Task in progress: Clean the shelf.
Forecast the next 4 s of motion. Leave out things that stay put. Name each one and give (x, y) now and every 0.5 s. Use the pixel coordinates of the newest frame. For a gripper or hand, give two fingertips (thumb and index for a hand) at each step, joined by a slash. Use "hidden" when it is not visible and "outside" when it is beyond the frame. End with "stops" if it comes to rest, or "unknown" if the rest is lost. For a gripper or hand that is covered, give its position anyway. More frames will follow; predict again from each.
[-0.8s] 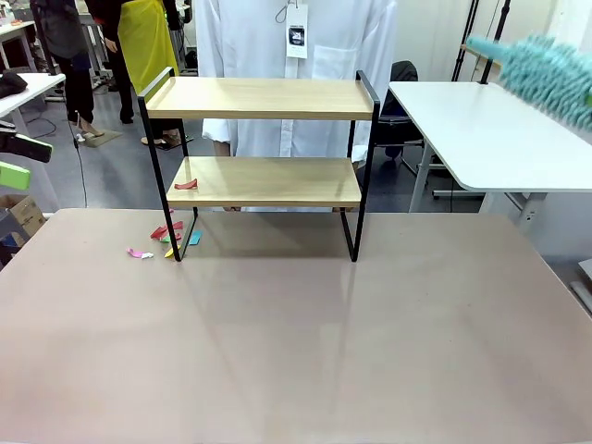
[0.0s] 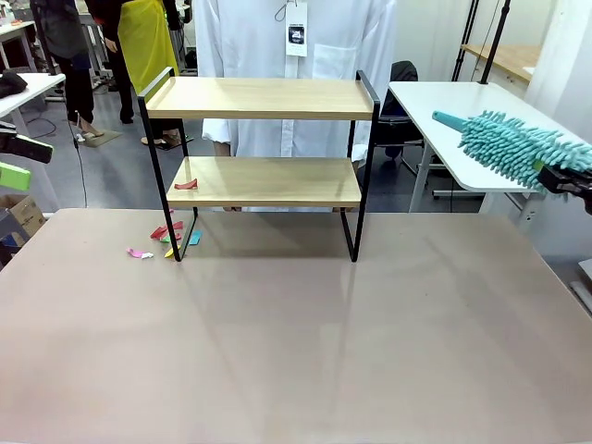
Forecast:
teal microfiber duster: (514, 148) (517, 150) (516, 150) (514, 149) (514, 149) (515, 151) (516, 152) (503, 157) (470, 167)
hand on the left: (237, 196)/(237, 211) (237, 196)/(237, 211) (235, 196)/(235, 211) (235, 196)/(236, 211) (236, 196)/(237, 211) (242, 195)/(241, 210) (248, 194)/(246, 209) (250, 193)/(247, 209) (244, 193)/(242, 210)
hand on the right: (339, 197)/(337, 212) (339, 197)/(337, 212) (461, 150)/(438, 179) (480, 115)/(460, 139) (478, 115)/(460, 138) (479, 115)/(460, 138) (480, 116)/(460, 138) (466, 124)/(449, 143) (433, 141)/(419, 157)
robot's right gripper: (542, 162)/(536, 162) (546, 163)/(539, 163) (545, 163)/(539, 163) (545, 162)/(539, 162) (560, 164)/(533, 163) outside/(575, 112) outside outside outside

